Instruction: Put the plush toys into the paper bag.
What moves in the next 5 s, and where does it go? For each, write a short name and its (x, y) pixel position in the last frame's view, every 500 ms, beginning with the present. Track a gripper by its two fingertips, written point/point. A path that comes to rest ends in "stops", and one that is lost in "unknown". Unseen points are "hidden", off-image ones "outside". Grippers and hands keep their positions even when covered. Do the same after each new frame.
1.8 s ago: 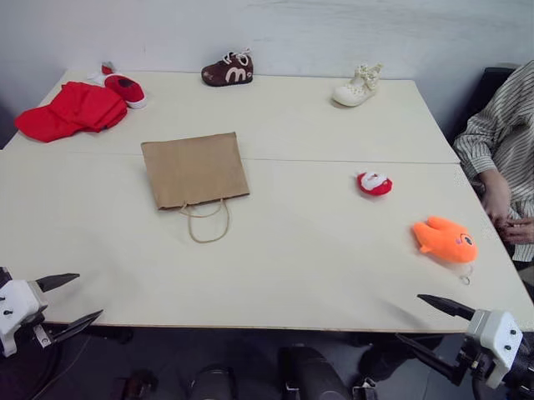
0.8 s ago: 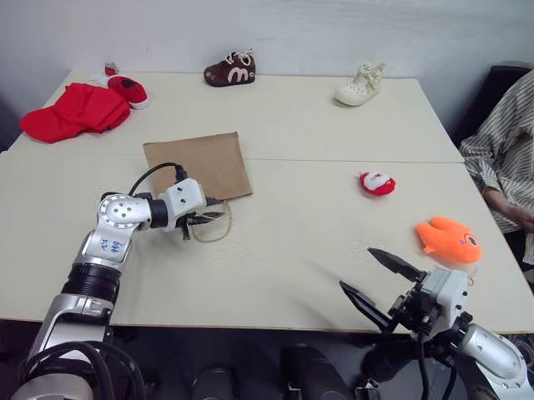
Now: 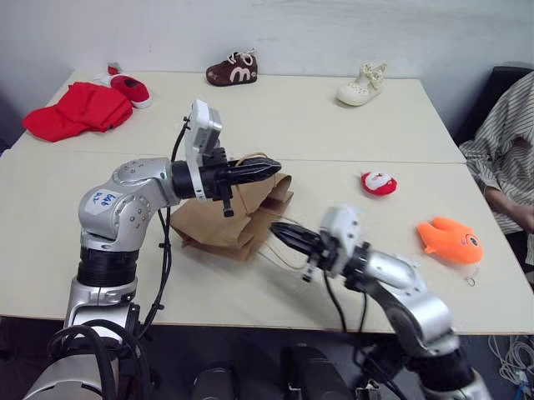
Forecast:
brown paper bag: (233, 213) (233, 215) (234, 217) (240, 216) (241, 214) (240, 212) (241, 211) (243, 209) (244, 207) stops
orange plush toy: (449, 240) (449, 240) (449, 240) (449, 240) (449, 240) (411, 236) (348, 230) (285, 223) (261, 217) (256, 215) (250, 212)
left gripper: (280, 164)/(281, 168) (282, 152)/(283, 155) (284, 140)/(286, 143) (289, 142)/(290, 145) (290, 148)/(290, 151) (292, 147)/(292, 150) (295, 141)/(296, 144) (298, 135)/(300, 138) (297, 133)/(298, 136) (291, 134)/(292, 137) (285, 133)/(286, 137)
right gripper: (271, 223)/(270, 227) (261, 231)/(262, 237) (251, 239)/(254, 246) (358, 240)/(337, 256) (462, 237)/(423, 257) (438, 229)/(405, 248) (361, 221)/(341, 236) (284, 213)/(277, 224) (295, 214)/(285, 226) (353, 217)/(334, 237) (426, 231)/(395, 253)

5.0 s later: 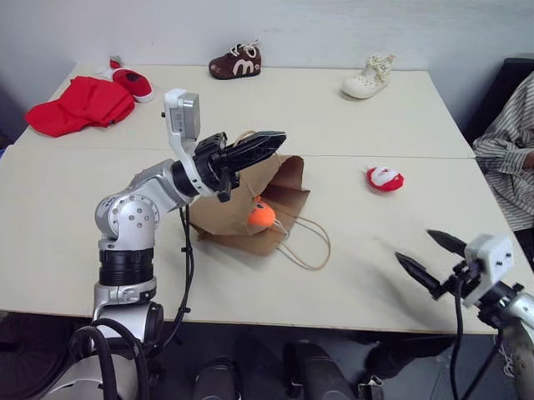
brown paper bag: (246, 205) (245, 206) (244, 206) (242, 206) (230, 204) (227, 201) (226, 201) (225, 204) (215, 210) stops
orange plush toy: (250, 212) (249, 213) (247, 214) (245, 213) (238, 202) (233, 202) (231, 202) (230, 206) (221, 207) (217, 210) (216, 211)
red and white Santa plush toy: (386, 178) (376, 181) (365, 183) (308, 206) (265, 194) (272, 203) (271, 205) (269, 185) (251, 189) (249, 202) (253, 208)
left gripper: (285, 133)/(286, 137) (285, 133)/(286, 137) (285, 133)/(286, 137) (289, 132)/(290, 136) (292, 135)/(293, 138) (280, 121)/(281, 125) (272, 123)/(273, 126) (274, 139)/(275, 142) (275, 142)/(276, 145) (272, 138)/(273, 141) (270, 136)/(271, 140)
right gripper: (426, 231)/(395, 253) (402, 213)/(381, 231) (378, 196)/(367, 208) (311, 205)/(307, 215) (266, 198)/(262, 209) (272, 189)/(261, 214) (272, 194)/(261, 215) (267, 177)/(260, 188) (248, 184)/(241, 196) (260, 195)/(252, 212) (283, 200)/(271, 217)

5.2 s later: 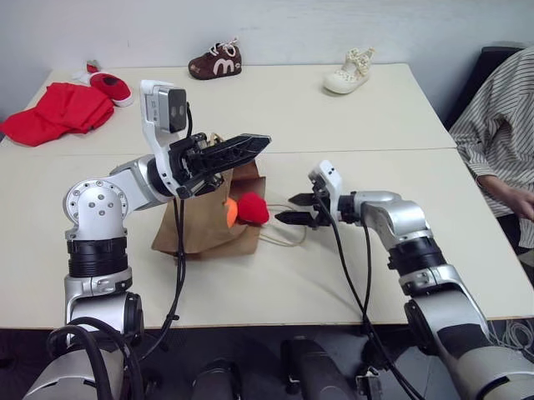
brown paper bag: (212, 210) (216, 212) (241, 199) (250, 192) (255, 188) (255, 188) (257, 187) (262, 185) (262, 204) (261, 223) (260, 227)
orange plush toy: (216, 212) (220, 215) (244, 207) (249, 201) (253, 198) (253, 198) (254, 197) (257, 194) (254, 210) (251, 226) (249, 231)
red and white Santa plush toy: (253, 208) (257, 216) (277, 192) (275, 182) (274, 177) (274, 177) (274, 175) (275, 173) (278, 195) (281, 218) (283, 226)
left gripper: (270, 137)/(270, 140) (269, 138)/(270, 141) (256, 132)/(258, 135) (248, 129)/(249, 132) (227, 139)/(231, 149) (191, 157)/(203, 181) (192, 180)/(212, 209) (234, 190)/(265, 218) (227, 202)/(248, 224) (221, 214)/(230, 229) (210, 216)/(212, 234)
right gripper: (288, 200)/(275, 217) (278, 227)/(276, 231) (301, 187)/(300, 189) (304, 168)/(304, 171) (316, 157)/(316, 161) (336, 188)/(334, 194) (310, 211)/(306, 219) (255, 221)/(255, 225) (305, 233)/(304, 237) (354, 245)/(353, 249) (371, 253)/(370, 257)

